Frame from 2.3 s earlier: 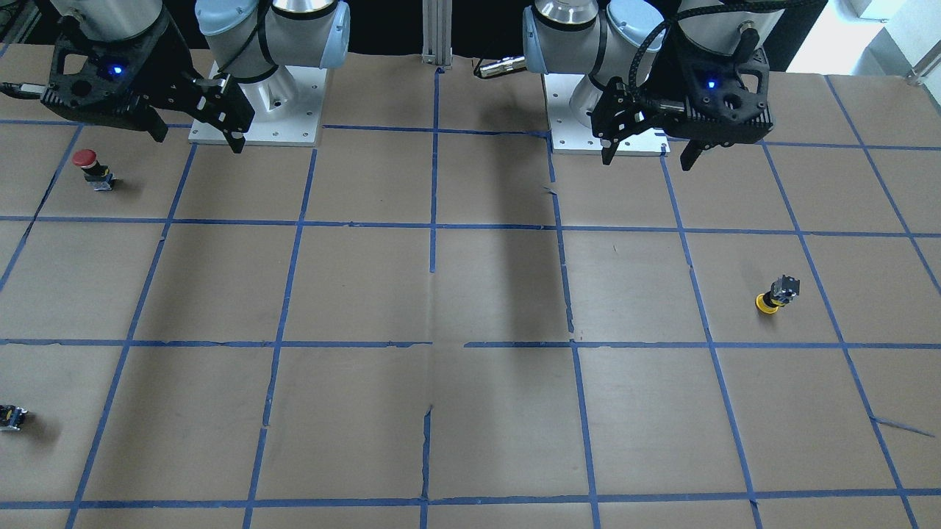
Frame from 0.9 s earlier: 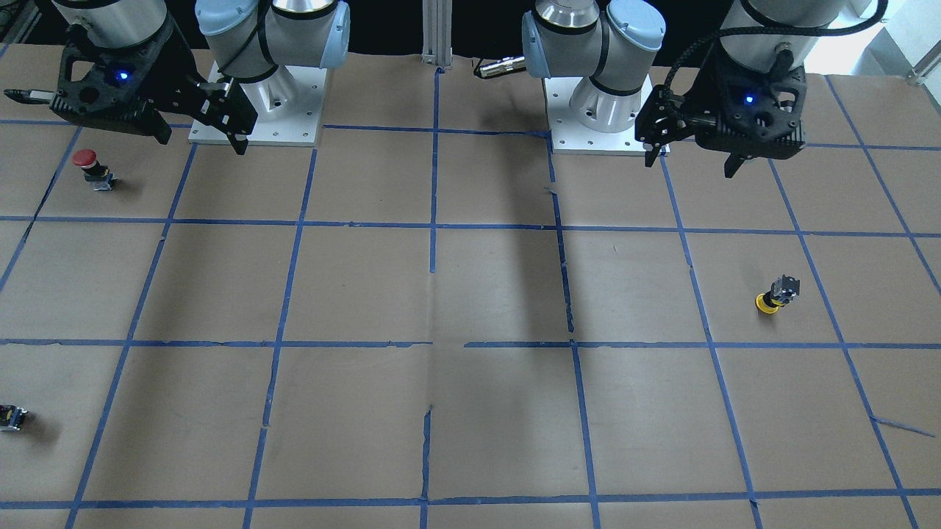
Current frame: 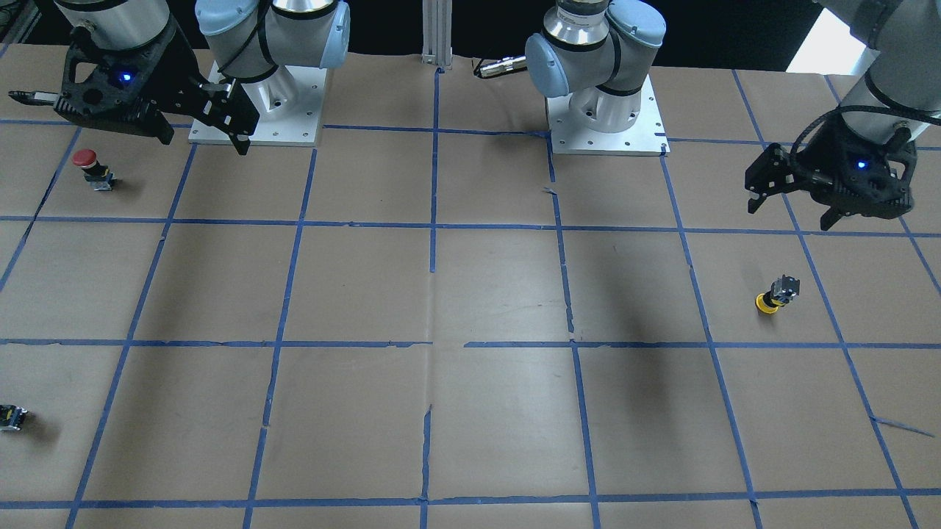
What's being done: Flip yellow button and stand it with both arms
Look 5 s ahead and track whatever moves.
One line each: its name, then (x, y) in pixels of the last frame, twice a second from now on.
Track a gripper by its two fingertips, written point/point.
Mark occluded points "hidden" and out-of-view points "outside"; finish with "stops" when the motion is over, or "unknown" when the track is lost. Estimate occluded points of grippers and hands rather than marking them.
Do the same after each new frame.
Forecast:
yellow push button: (778, 294) (778, 294) (778, 294) (778, 294) (778, 294) (777, 293) (770, 290) (745, 279) (644, 240) (542, 201) (447, 162)
robot's left gripper: (817, 225)/(751, 210) (836, 263)/(779, 248) (821, 285)/(770, 268) (807, 290)/(757, 273) (806, 296)/(757, 279) (798, 300)/(762, 286) (792, 296)/(772, 289) (772, 283)/(754, 276) (658, 255)/(642, 245) (513, 202)/(498, 187) (445, 136)/(436, 116)
robot's right gripper: (243, 149)/(173, 140) (243, 149)/(174, 140) (243, 149)/(174, 140) (244, 150)/(175, 140) (243, 154)/(174, 144) (243, 155)/(173, 145) (243, 156)/(174, 146) (269, 162)/(212, 144) (282, 171)/(249, 142) (285, 179)/(275, 145) (313, 173)/(310, 140)

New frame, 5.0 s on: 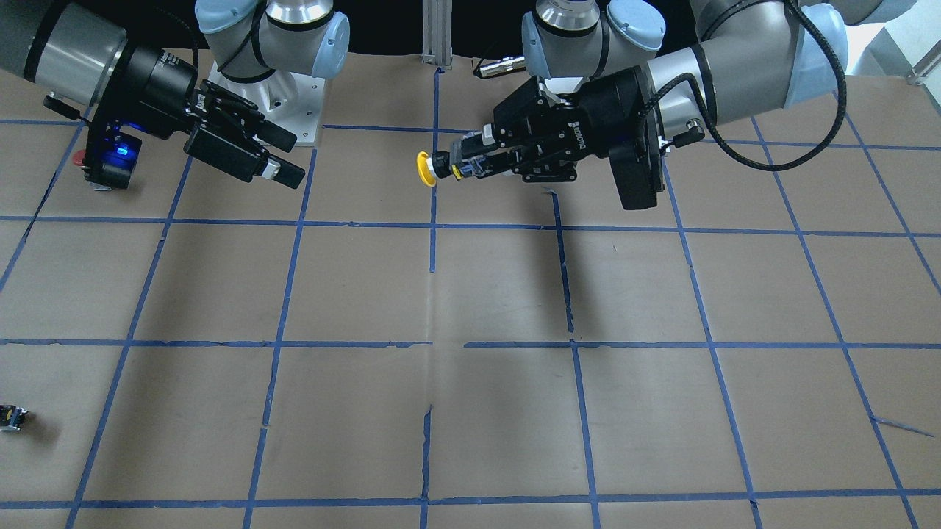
yellow push button: (448, 165) (423, 132) (398, 99) (384, 81) (384, 81) (384, 80) (384, 80) (334, 113) (268, 157) (202, 201) (119, 246)
robot's left gripper: (447, 140)/(439, 120) (411, 102)/(404, 79) (405, 96)/(399, 73) (405, 94)/(399, 71) (405, 95)/(399, 72) (405, 94)/(399, 71) (410, 101)/(400, 64) (432, 121)/(412, 63) (491, 190)/(449, 158) (594, 223)/(533, 215) (670, 211)/(599, 208)
robot's right gripper: (312, 175)/(308, 141) (330, 143)/(331, 113) (348, 112)/(351, 85) (355, 97)/(359, 73) (362, 96)/(365, 76) (371, 89)/(373, 77) (371, 88)/(373, 77) (348, 107)/(352, 94) (252, 169)/(255, 158) (203, 202)/(186, 196) (120, 258)/(93, 255)

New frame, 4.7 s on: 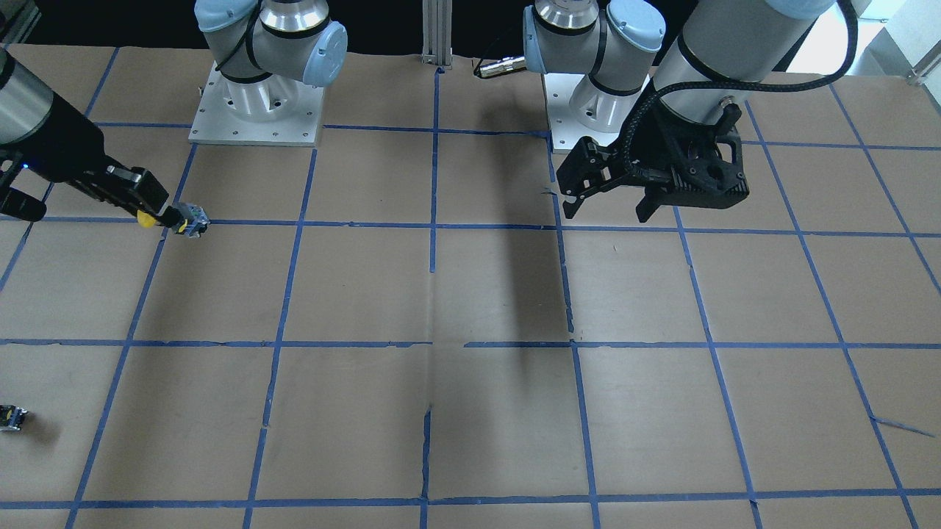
yellow push button: (174, 219) (88, 261) (29, 291) (33, 291) (38, 291) (43, 291) (50, 294) stops
robot's left gripper: (635, 218)/(569, 214) (670, 211)/(599, 207) (669, 206)/(597, 202) (675, 203)/(602, 199) (680, 203)/(607, 199) (682, 203)/(609, 200) (684, 204)/(609, 201) (699, 201)/(623, 200) stops
robot's right gripper: (174, 220)/(152, 215) (87, 273)/(59, 271) (32, 293)/(0, 294) (35, 293)/(4, 293) (47, 292)/(17, 290) (50, 292)/(20, 290) (55, 294)/(26, 293) (57, 295)/(26, 293) (64, 291)/(20, 289) (62, 261)/outside (48, 247)/outside

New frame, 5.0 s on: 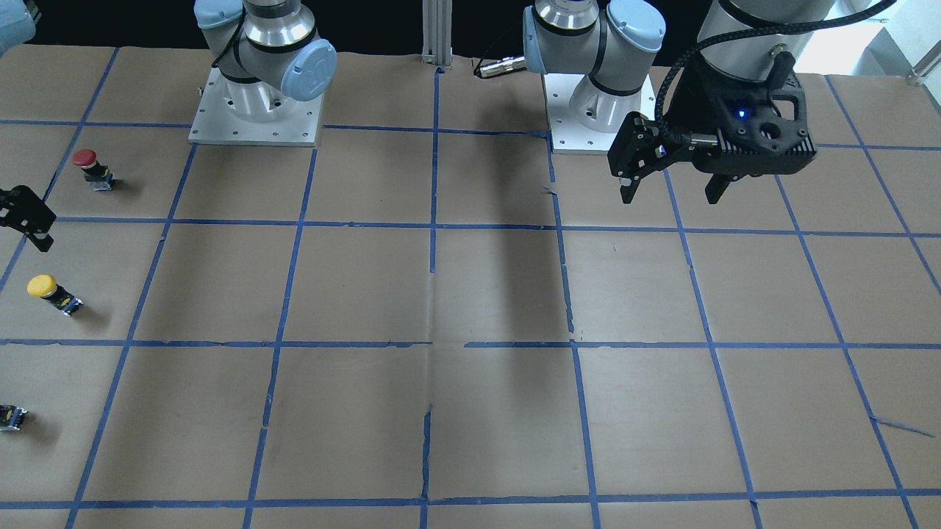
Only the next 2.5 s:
robot's left gripper: (705, 199)/(628, 199) (708, 191)/(630, 191) (705, 194)/(628, 193) (704, 197)/(627, 196) (699, 191)/(622, 190) (688, 186)/(614, 184)
robot's right gripper: (46, 248)/outside (93, 234)/(29, 219) (214, 179)/(143, 169) (265, 157)/(192, 151) (252, 156)/(180, 147) (240, 154)/(169, 144)

